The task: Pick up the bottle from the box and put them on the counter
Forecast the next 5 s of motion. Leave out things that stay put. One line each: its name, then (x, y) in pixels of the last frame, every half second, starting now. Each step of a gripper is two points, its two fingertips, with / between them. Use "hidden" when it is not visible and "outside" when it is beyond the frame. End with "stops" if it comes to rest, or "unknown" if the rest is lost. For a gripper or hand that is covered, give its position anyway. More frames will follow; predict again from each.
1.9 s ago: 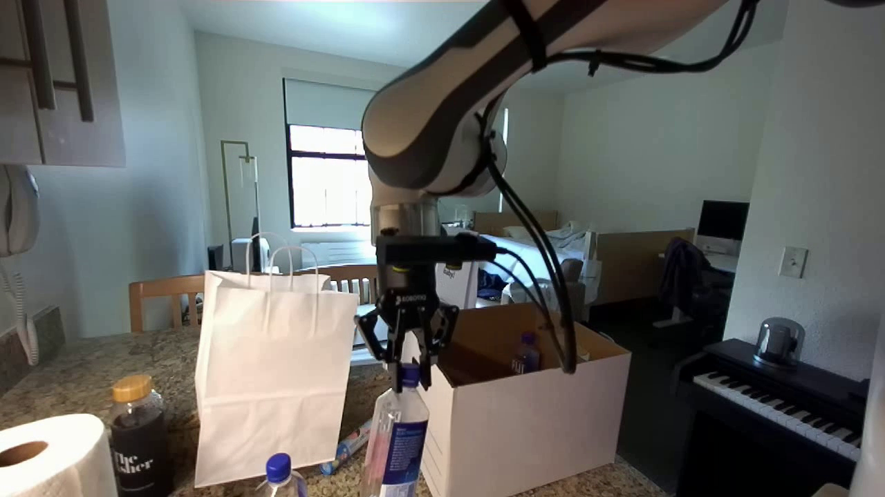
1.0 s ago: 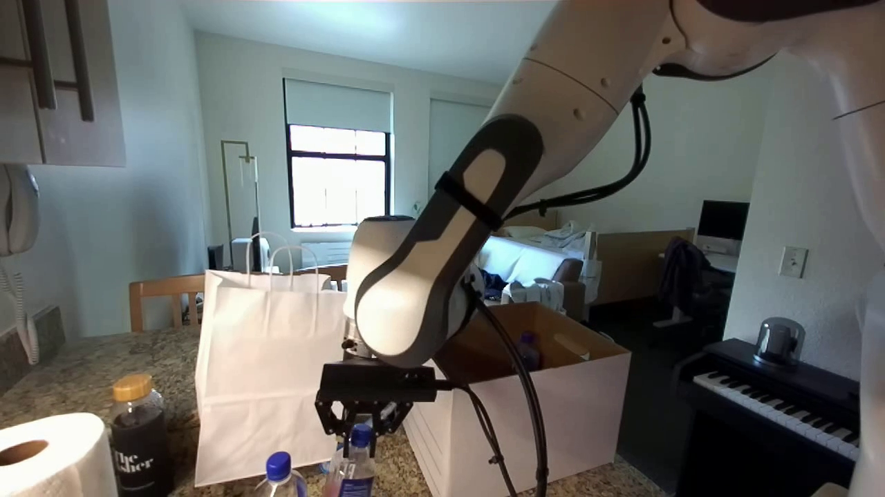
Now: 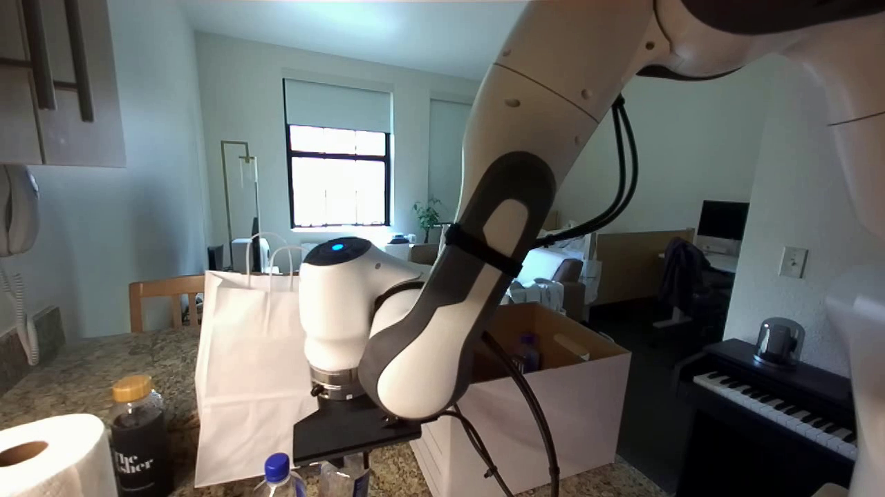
gripper: (364, 463)/(340, 469) (372, 476)/(351, 485) (389, 489)/outside outside (404, 488)/outside (390, 449)/(319, 493) (400, 307)/(330, 322) (475, 203)/(417, 202) (569, 181)/(522, 183) (600, 223)/(562, 231) (585, 238)/(551, 250)

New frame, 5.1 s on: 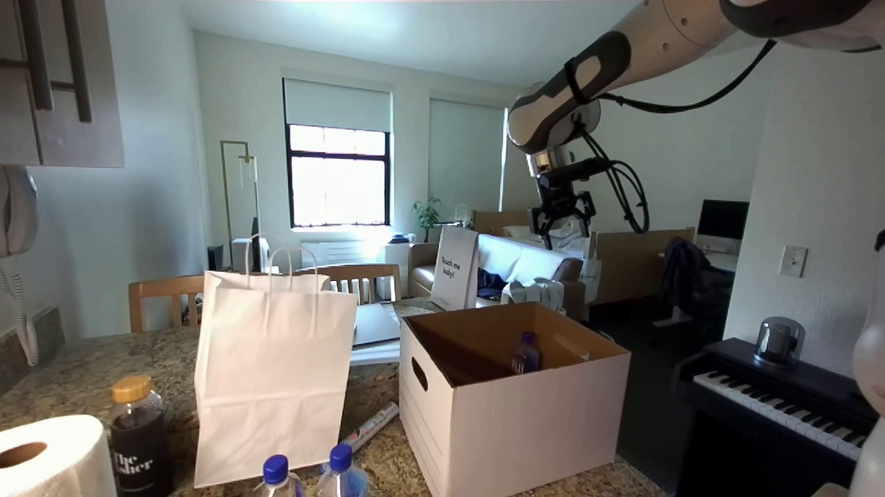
gripper: (585, 237)/(552, 249) (568, 253)/(534, 260) (554, 267)/(520, 273) (552, 273)/(518, 279) (550, 304)/(517, 312) (539, 329)/(508, 339) (534, 330)/(505, 340) (531, 329)/(502, 339) (533, 332)/(505, 343) (534, 337)/(507, 348) (529, 343)/(515, 349)

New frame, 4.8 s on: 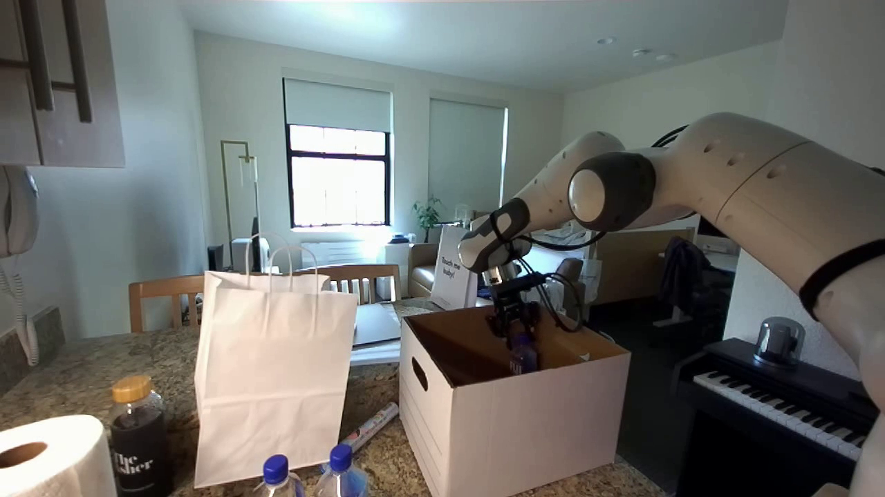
water bottle with red flower label: (524, 364) (524, 364) (523, 353) (522, 336) (518, 293) (509, 238) (495, 201) (479, 190) (469, 213) (441, 247) (393, 292)
gripper: (531, 341)/(512, 349) (527, 343)/(516, 348) (528, 339)/(517, 343) (525, 314)/(514, 318) (521, 269)/(509, 273) (515, 210)/(503, 214) (497, 164)/(483, 169) (494, 143)/(479, 147) (493, 156)/(479, 160) (446, 205)/(436, 209) (379, 254)/(370, 263)

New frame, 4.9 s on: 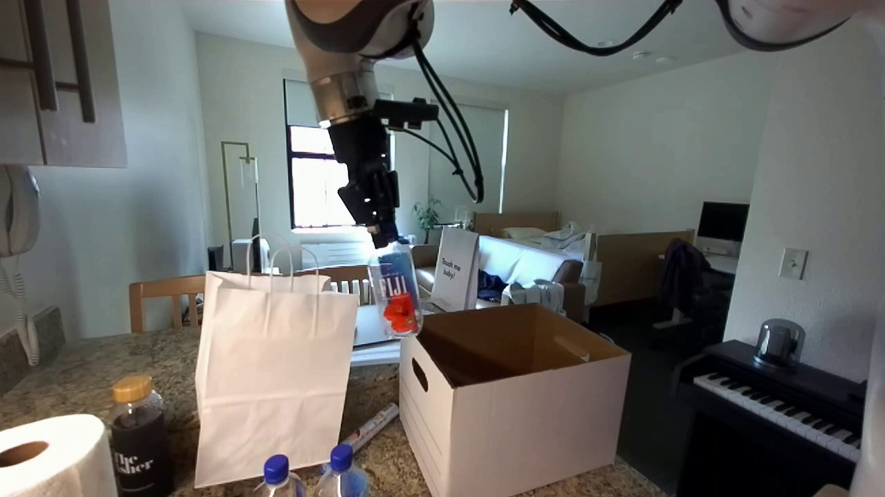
water bottle with red flower label: (394, 286) (390, 308) (387, 329) (384, 350) (384, 405) hidden hidden hidden hidden hidden hidden
gripper: (393, 238)/(383, 245) (376, 270)/(369, 281) (375, 280)/(370, 290) (381, 280)/(377, 292) (382, 328)/(381, 347) (369, 466)/(372, 496) outside outside outside outside outside

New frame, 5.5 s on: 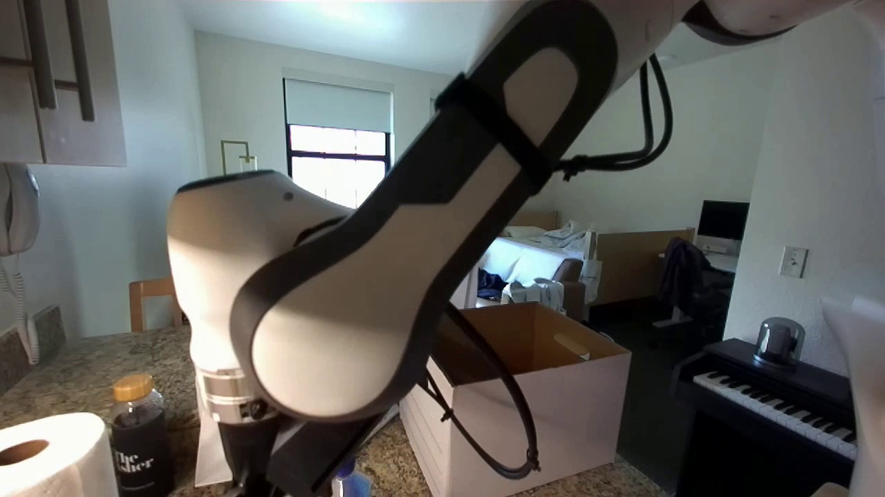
gripper: (321, 496)/outside (377, 365)/(324, 412) (452, 258)/(413, 279) (463, 241)/(424, 247) (463, 268)/(422, 265) (470, 270)/(430, 271) (484, 297)/(449, 308) (475, 309)/(440, 317) (458, 332)/(423, 336) (448, 339)/(415, 342) (444, 338)/(415, 341)

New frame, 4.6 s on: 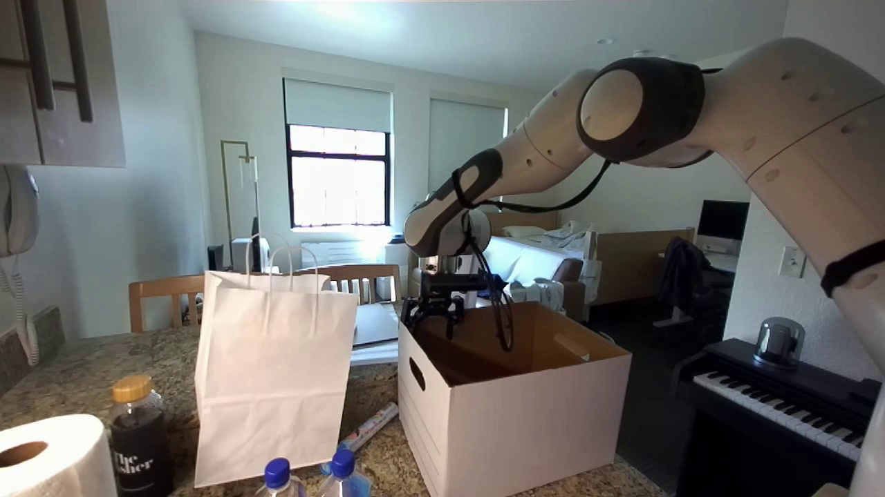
water bottle with blue cap: hidden hidden hidden hidden hidden hidden hidden hidden hidden (422, 348) (407, 308)
gripper: (448, 339)/(414, 342) (445, 338)/(414, 341) (446, 335)/(413, 337) (443, 329)/(407, 329) (448, 335)/(413, 334) (447, 347)/(413, 345) (441, 349)/(407, 348) (432, 357)/(404, 357) (422, 357)/(409, 357) (429, 353)/(415, 353) (426, 280)/(412, 278)

